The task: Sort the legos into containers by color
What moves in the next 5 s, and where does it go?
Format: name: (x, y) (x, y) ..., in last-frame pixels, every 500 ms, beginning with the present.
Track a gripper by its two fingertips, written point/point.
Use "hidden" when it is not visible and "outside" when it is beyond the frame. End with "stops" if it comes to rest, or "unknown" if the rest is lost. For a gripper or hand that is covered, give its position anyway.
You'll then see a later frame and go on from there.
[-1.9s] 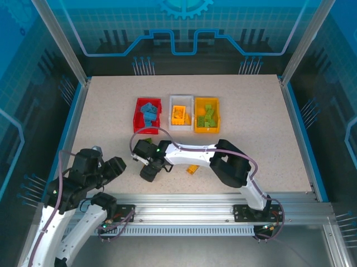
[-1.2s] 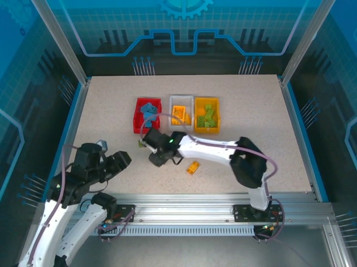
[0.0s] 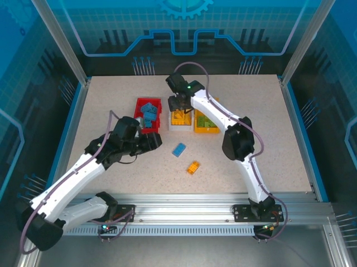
blue lego brick: (179, 150) (179, 150) (178, 150) hidden hidden hidden (142, 122) hidden hidden hidden hidden
robot's left gripper: (149, 145)/(160, 141) (167, 145)/(180, 147) (171, 147)/(182, 151) (173, 146)/(179, 148) (140, 117)/(147, 117) (139, 122)/(149, 121) (130, 113)/(142, 110) (108, 149)/(119, 142) (104, 163)/(114, 156) stops
robot's right gripper: (174, 106)/(185, 104) (198, 127)/(212, 126) (210, 145)/(225, 145) (205, 147)/(219, 146) (168, 147)/(182, 140) (165, 147)/(179, 140) (155, 155)/(167, 143) (142, 149)/(149, 134) (144, 148)/(149, 135) (144, 148)/(149, 137) (146, 147)/(148, 141)

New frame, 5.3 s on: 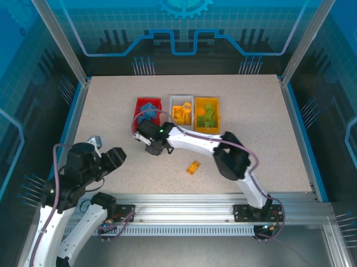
orange lego brick: (193, 167) (193, 167) (193, 167) (193, 167) (193, 167) (193, 167) hidden hidden hidden hidden (176, 110)
robot's left gripper: (115, 159)/(124, 152) (158, 156)/(169, 155) (179, 159)/(192, 161) (189, 143)/(203, 148) (189, 141)/(205, 147) (182, 156)/(197, 163) (185, 165)/(198, 172) (187, 161)/(194, 164) (176, 114)/(183, 113) (177, 108)/(184, 107) (173, 107)/(184, 105)
robot's right gripper: (153, 149)/(157, 143) (206, 115)/(213, 114) (202, 110)/(208, 110) (200, 111)/(207, 112) (202, 105)/(212, 105) (219, 148)/(233, 148) (224, 164)/(236, 165) (218, 162)/(229, 163) (198, 135)/(209, 135) (193, 123)/(205, 124) (193, 126)/(205, 126)

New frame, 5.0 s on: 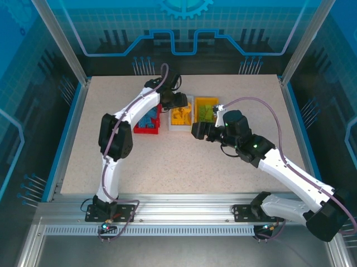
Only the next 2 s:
robot's left gripper: (173, 106)/(183, 105) (143, 124)/(161, 118) (104, 145)/(125, 136) (107, 136)/(128, 133) (110, 127)/(130, 125)
robot's right gripper: (193, 126)/(206, 126) (217, 129)/(238, 127) (251, 131)/(272, 139) (249, 136)/(269, 142) (242, 128)/(261, 130)

